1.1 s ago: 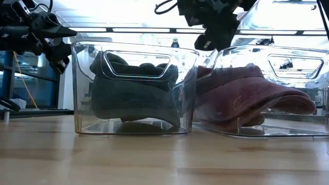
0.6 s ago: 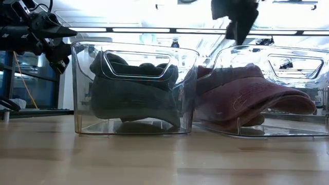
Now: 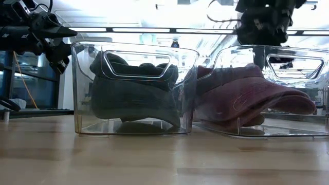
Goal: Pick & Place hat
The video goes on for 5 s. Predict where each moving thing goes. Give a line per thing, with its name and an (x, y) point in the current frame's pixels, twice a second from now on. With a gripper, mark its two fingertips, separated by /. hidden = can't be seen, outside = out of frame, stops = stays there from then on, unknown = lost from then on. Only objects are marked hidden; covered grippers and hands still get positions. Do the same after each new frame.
robot's right gripper: (256, 70)/(256, 70) (250, 75)/(250, 75) (250, 89)/(250, 89) (248, 88)/(248, 88) (241, 82)/(241, 82) (231, 49)/(231, 49) (236, 3)/(236, 3) outside outside outside (261, 9)/(261, 9)

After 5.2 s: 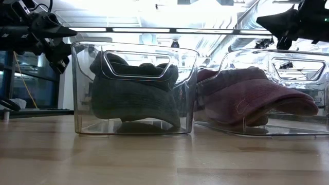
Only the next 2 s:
robot's right gripper: (258, 19)/(258, 19) (255, 31)/(255, 31) (254, 36)/(254, 36) stops

